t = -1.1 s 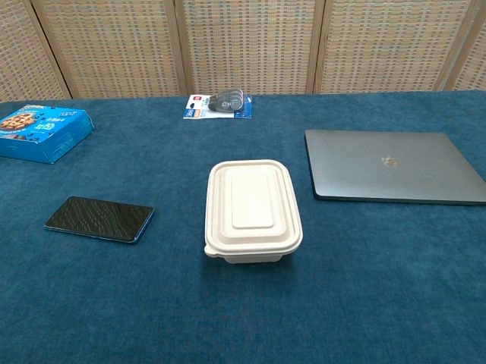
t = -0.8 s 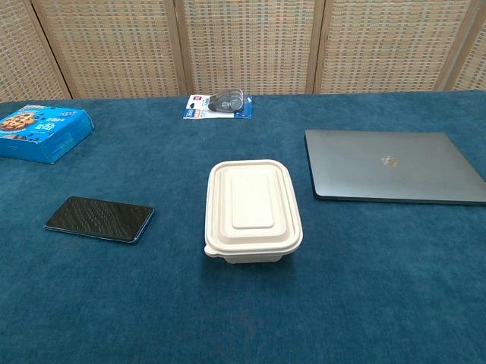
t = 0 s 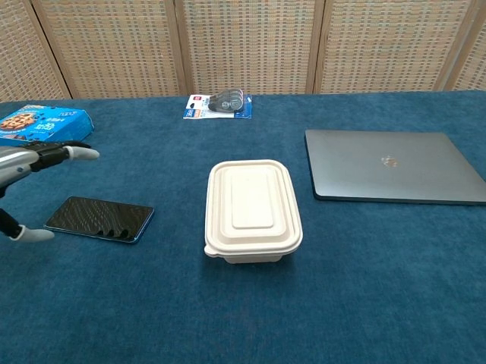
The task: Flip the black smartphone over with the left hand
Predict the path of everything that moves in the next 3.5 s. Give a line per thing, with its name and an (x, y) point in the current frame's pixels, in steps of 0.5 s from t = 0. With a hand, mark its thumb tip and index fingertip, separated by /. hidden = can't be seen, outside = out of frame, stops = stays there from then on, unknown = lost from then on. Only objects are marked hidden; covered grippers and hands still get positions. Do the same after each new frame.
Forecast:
smartphone with black screen and blue back: (100, 219) (100, 219) (100, 219) (100, 219) (102, 218) (111, 192) (123, 182) (127, 183)
left robot hand: (53, 235)/(99, 155) (80, 237)/(118, 179) (88, 240)/(122, 188) (96, 240)/(127, 195) (98, 237)/(126, 202) (109, 191)/(131, 177) (122, 159)/(142, 109) outside

